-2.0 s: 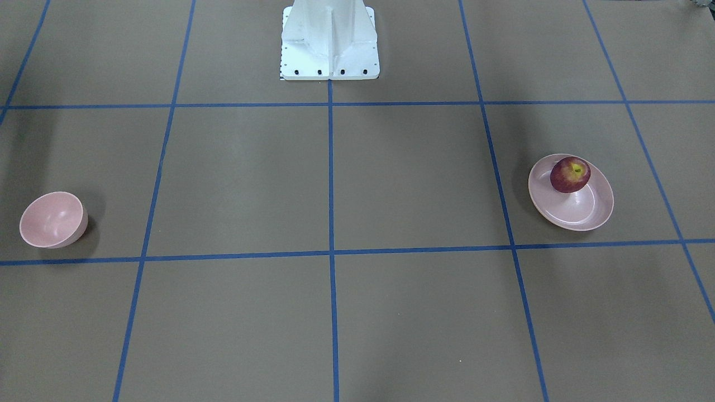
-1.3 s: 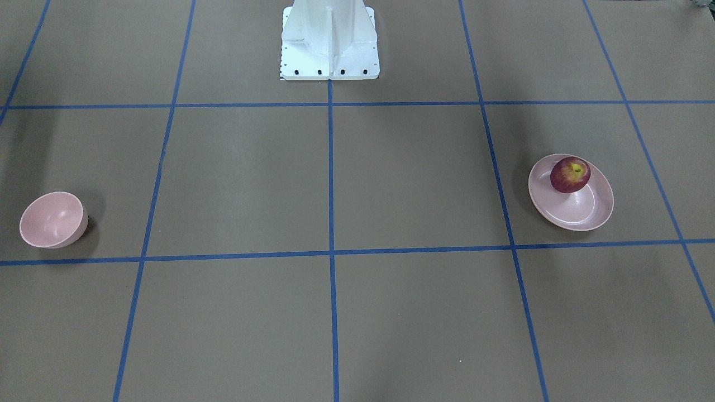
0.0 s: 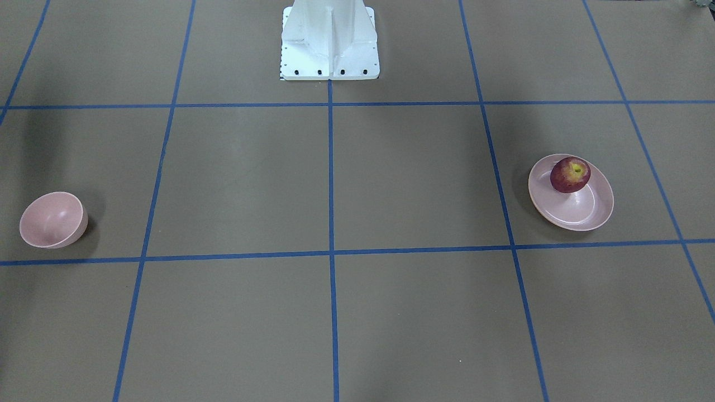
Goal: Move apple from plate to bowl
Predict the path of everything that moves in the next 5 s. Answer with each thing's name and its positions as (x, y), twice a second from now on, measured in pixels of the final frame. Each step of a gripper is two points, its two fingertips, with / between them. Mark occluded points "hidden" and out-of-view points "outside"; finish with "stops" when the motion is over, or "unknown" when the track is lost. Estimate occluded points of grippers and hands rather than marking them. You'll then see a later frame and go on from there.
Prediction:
small pink bowl: (54, 220) (54, 220) (54, 220) (54, 220) (73, 219) (95, 218) (116, 217) (140, 215) (165, 212) (191, 209) (218, 207)
robot's left gripper: outside outside outside outside outside/(701, 184) (680, 188)/(640, 189) (623, 182)/(585, 185) (603, 178)/(566, 181) (598, 177)/(561, 180) (592, 177)/(556, 179) (584, 175)/(553, 177)
robot's right gripper: outside outside (20, 215)/outside (46, 213)/(6, 227) (50, 217)/(37, 222) (72, 222)/(70, 222) (92, 222)/(91, 222) (117, 219)/(115, 220) (139, 214)/(138, 215) (172, 208)/(170, 209) (186, 208)/(184, 209)

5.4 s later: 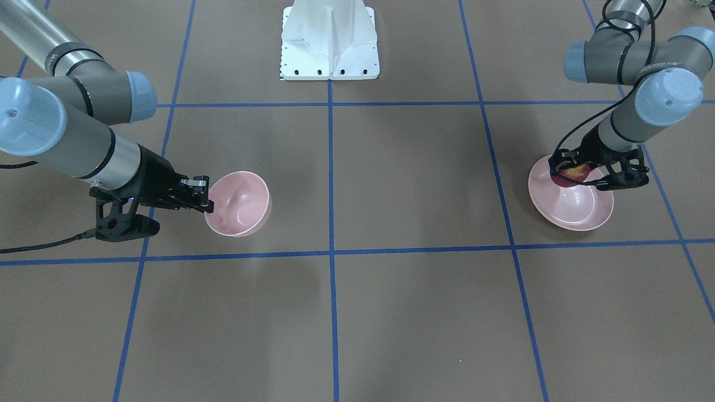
small pink bowl: (238, 204) (269, 210) (300, 215) (331, 220) stops
red apple: (571, 171) (556, 171) (541, 171) (526, 171) (476, 171) (419, 177) (353, 204) (339, 211) (334, 215) stops
robot's left gripper: (584, 169)/(553, 172) (567, 165)/(534, 169) (552, 166)/(518, 169) (542, 167)/(508, 169) (509, 167)/(475, 170) (434, 168)/(399, 174) (374, 196)/(338, 202) (353, 207)/(319, 212) (352, 207)/(319, 213) (354, 213)/(315, 220) (365, 218)/(324, 224)
robot's right gripper: (212, 206)/(210, 207) (260, 209)/(259, 209) (291, 230)/(289, 230) (304, 223)/(302, 223) (315, 219)/(295, 222) (295, 229)/(253, 233) (217, 229)/(173, 234) (160, 222)/(113, 229) (144, 225)/(97, 231) (123, 230)/(74, 234) (81, 234)/(30, 235)

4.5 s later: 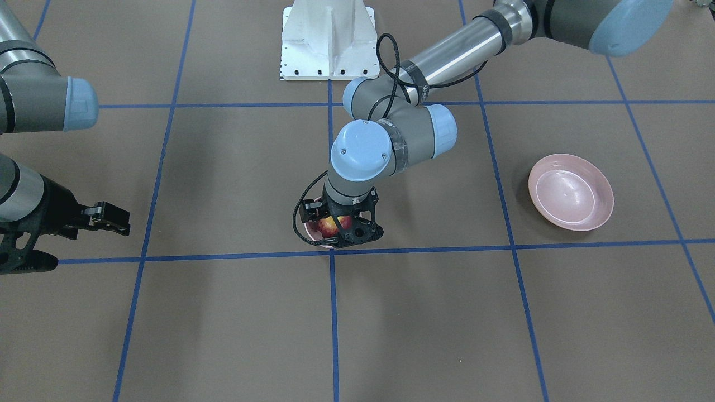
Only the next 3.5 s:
robot's left gripper: (354, 213)/(315, 220) (368, 219)/(327, 225) (480, 214)/(436, 214) (651, 200)/(603, 196) outside outside outside outside
robot's right gripper: (121, 231)/(72, 234) (77, 235)/(26, 235) outside outside outside outside outside outside

